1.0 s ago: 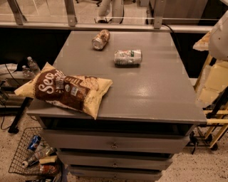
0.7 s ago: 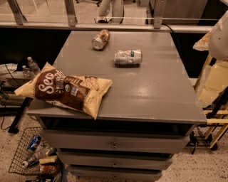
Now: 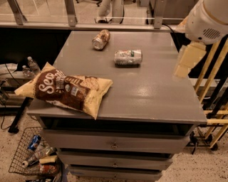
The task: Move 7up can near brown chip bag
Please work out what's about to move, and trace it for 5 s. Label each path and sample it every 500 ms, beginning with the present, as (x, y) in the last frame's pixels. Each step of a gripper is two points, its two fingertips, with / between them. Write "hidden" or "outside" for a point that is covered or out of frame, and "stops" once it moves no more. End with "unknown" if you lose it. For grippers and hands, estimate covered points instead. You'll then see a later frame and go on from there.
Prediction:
robot gripper: (176, 79)/(175, 30) (160, 70)/(159, 26) (151, 69)/(151, 27) (146, 68)/(149, 29) (139, 66)/(144, 33) (135, 66)/(140, 36) (132, 67)/(137, 39) (129, 68)/(134, 41) (127, 68)/(131, 44) (127, 65)/(129, 49) (127, 65)/(129, 52)

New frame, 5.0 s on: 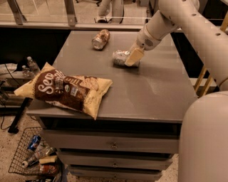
silver 7up can: (126, 59) (125, 54) (127, 54) (130, 65) (130, 76) (126, 85) (124, 90) (122, 91) (122, 91) (123, 92) (124, 93)
robot gripper: (127, 65)/(129, 52) (127, 61)/(129, 47) (130, 62)/(130, 46) (133, 73)/(133, 55) (132, 85)/(132, 67) (129, 94)/(129, 76) (126, 98)/(127, 80) (124, 100)/(125, 81) (124, 100)/(125, 81) (124, 103)/(125, 77) (128, 108)/(129, 71)

